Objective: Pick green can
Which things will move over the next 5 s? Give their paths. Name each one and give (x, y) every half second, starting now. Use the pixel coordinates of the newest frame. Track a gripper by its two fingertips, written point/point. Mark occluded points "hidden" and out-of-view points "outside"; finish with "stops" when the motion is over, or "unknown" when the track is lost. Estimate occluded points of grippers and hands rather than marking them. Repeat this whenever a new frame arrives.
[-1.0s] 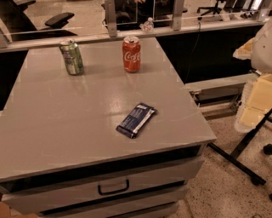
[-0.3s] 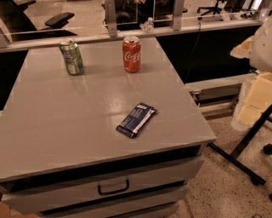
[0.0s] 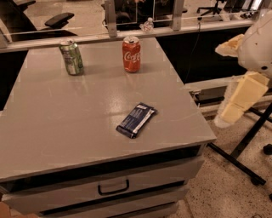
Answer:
robot gripper: (219, 124)/(216, 50) (183, 113)/(188, 44) (153, 103)/(163, 42) (147, 102)/(158, 43) (135, 97)/(149, 42) (120, 94)/(137, 42) (108, 93)/(125, 44) (97, 92)/(117, 46) (87, 88)/(110, 46) (78, 80)/(106, 45) (71, 76)/(98, 42)

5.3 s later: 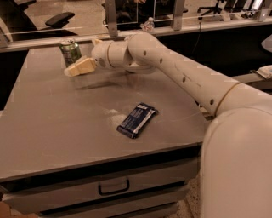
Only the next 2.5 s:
green soda can: (72, 57) (72, 57) (73, 57) (82, 56) (91, 56) (96, 56)
robot gripper: (66, 73)/(93, 40) (62, 67)/(83, 43) (63, 62)/(79, 49) (72, 64)/(88, 48) (82, 65)/(97, 47) (88, 66)/(103, 46)

